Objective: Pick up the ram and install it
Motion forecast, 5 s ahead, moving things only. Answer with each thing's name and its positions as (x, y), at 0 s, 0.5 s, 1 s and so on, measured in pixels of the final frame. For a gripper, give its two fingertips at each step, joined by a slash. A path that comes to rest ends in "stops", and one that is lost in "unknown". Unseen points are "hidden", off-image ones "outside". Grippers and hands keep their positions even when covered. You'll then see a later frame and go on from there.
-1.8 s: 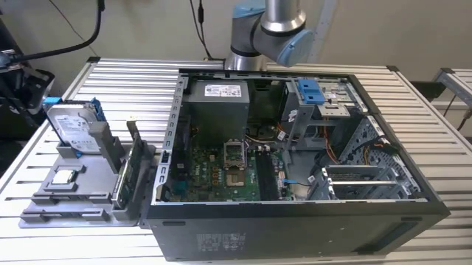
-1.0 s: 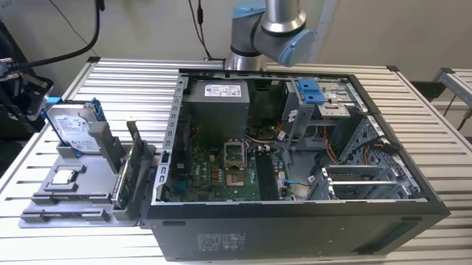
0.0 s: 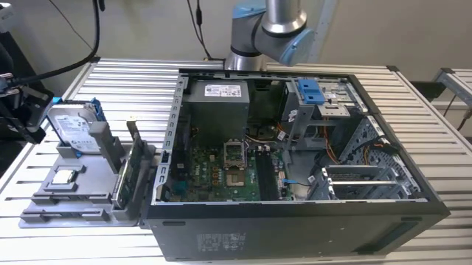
gripper: (39, 143)/(38, 143) (37, 150)/(36, 150) (35, 157)/(34, 157) (33, 163)/(33, 163) stops

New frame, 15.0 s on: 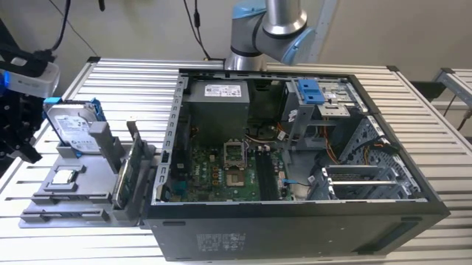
gripper: (34, 163)/(34, 163) (34, 163)/(34, 163) (35, 164)/(35, 164) (35, 164)/(35, 164) (36, 164)/(35, 165) (36, 164)/(35, 165) (36, 164)/(35, 165) (36, 164)/(35, 165) (39, 159)/(31, 171) stops

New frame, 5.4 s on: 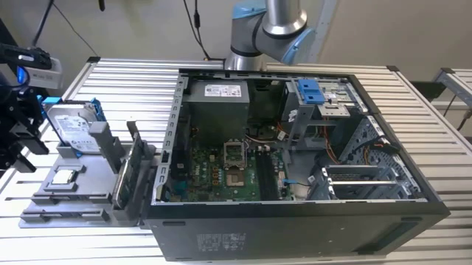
gripper: (42, 157)/(31, 175) (43, 159)/(33, 176) (44, 160)/(34, 177) (45, 162)/(35, 179) (47, 163)/(37, 180) (48, 165)/(39, 182) (50, 168)/(41, 185) (51, 170)/(42, 187) (52, 174)/(44, 191) (53, 179)/(45, 196) (54, 183)/(47, 200)

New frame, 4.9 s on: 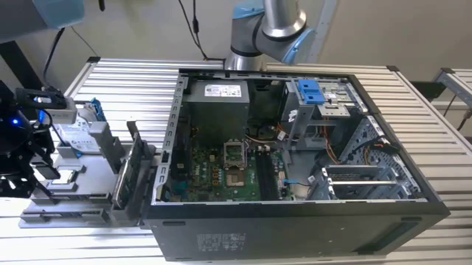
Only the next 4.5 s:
gripper: (54, 182)/(46, 199) (56, 186)/(48, 203) (58, 189)/(51, 206) (60, 191)/(53, 208) (61, 193)/(55, 210) (62, 196)/(56, 212) (62, 199)/(56, 215) (62, 204)/(57, 221) (64, 207)/(59, 223) (65, 208)/(60, 225)

